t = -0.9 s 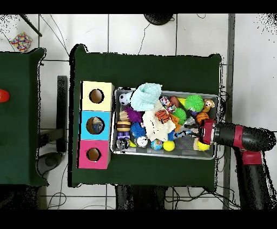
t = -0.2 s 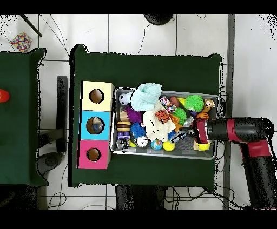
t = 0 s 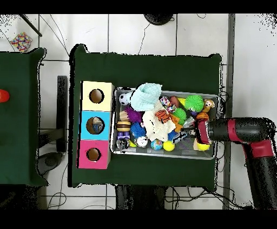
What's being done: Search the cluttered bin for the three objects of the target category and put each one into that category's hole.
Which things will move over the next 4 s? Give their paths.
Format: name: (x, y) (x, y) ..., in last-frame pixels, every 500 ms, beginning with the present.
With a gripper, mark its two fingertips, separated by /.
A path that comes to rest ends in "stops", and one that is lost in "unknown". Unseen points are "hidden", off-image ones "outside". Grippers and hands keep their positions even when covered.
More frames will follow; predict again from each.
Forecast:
blue and black patterned pouch: (180, 137) (183, 140) (184, 146) (175, 153) (164, 161) (151, 171) (142, 174) (123, 172) (108, 164)
gripper: (184, 133)/(183, 131) (188, 135)/(187, 133) (189, 140)/(189, 138) (180, 147)/(180, 145) (168, 156)/(168, 154) (156, 165)/(155, 164) (147, 169)/(146, 167) (128, 166)/(127, 164) (113, 158)/(112, 156)

